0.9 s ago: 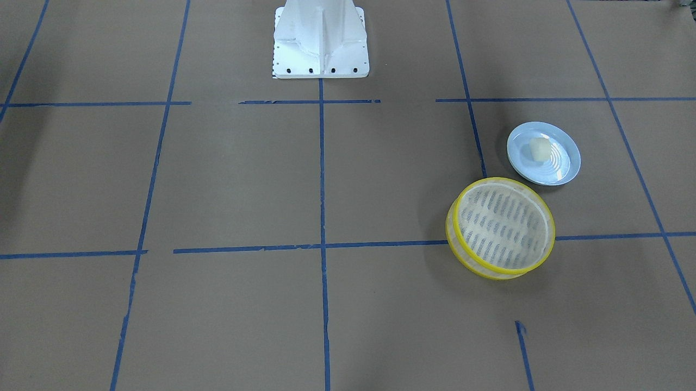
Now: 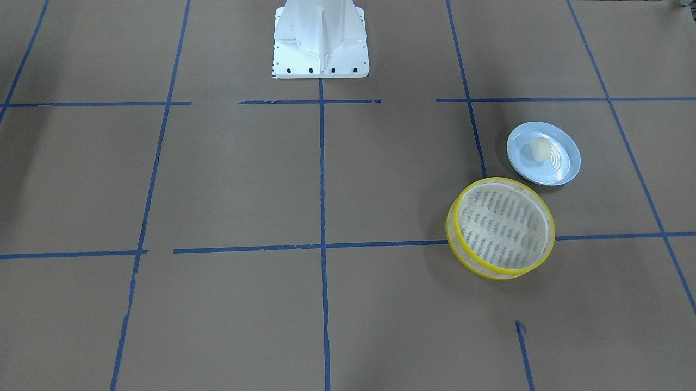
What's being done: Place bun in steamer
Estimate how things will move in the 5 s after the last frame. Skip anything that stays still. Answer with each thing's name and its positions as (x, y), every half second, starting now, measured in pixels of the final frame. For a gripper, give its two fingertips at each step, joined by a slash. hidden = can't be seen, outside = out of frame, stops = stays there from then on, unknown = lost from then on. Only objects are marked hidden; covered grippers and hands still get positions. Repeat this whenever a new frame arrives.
white bun: (539, 150) (539, 150) (539, 150) (539, 150) (539, 150) (540, 150) (540, 151) (541, 150) (538, 161) (532, 185) (527, 208)
robot's left gripper: outside outside/(691, 137) (643, 155)/(610, 151) (585, 152)/(553, 152) (561, 149)/(529, 149) (559, 150)/(530, 150) (555, 151)/(531, 152) (548, 152)/(532, 152) (540, 151)/(533, 151) (549, 184)/(540, 184) (528, 216)/(518, 216)

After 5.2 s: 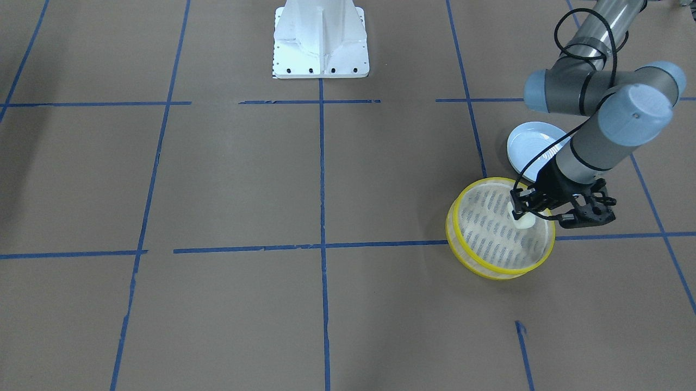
white bun: (524, 218) (506, 217) (498, 216) stops
robot's left gripper: (514, 214)/(504, 215) (501, 216)/(492, 217) (503, 217)/(492, 218) (519, 216)/(489, 218) (618, 210)/(576, 209) outside/(693, 154) outside outside outside outside outside

